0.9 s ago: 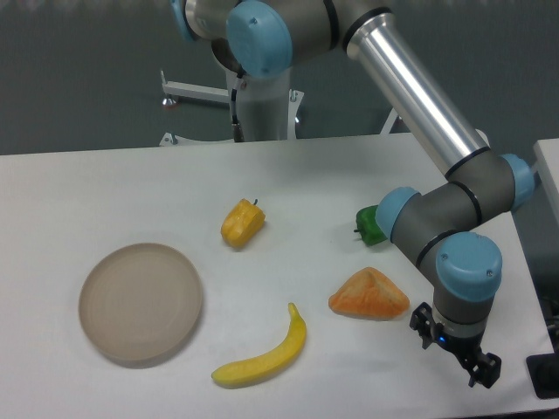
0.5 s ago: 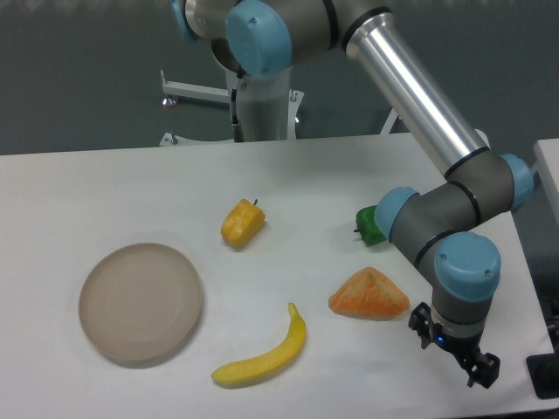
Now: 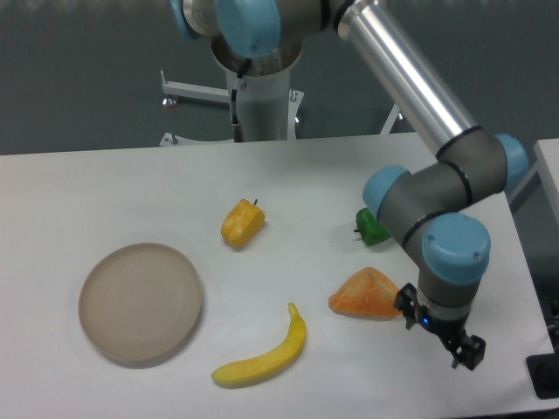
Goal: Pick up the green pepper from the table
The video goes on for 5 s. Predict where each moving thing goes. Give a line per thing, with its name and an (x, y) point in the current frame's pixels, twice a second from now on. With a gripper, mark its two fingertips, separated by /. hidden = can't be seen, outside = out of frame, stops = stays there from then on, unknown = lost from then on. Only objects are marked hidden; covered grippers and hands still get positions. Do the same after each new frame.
gripper: (456, 363)/(413, 327) (423, 309)/(384, 273) (396, 258)/(366, 220) (393, 240)/(367, 203) (406, 233)/(383, 196) (398, 234)/(378, 195) (396, 237)/(376, 199) (392, 236)/(372, 198) (388, 237)/(368, 200) (386, 234)/(370, 206) (389, 237)/(376, 214)

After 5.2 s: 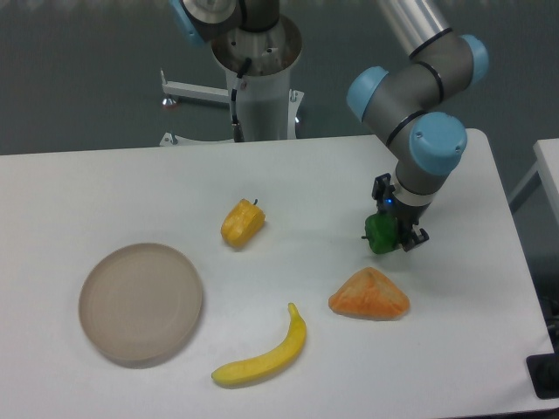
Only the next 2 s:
green bell pepper: (386, 232) (404, 252) (410, 267) (409, 272) (408, 273)
gripper: (396, 243)/(382, 220) (418, 263)/(400, 240) (424, 279)/(405, 257) (423, 283)/(403, 261) (423, 283)/(402, 261)

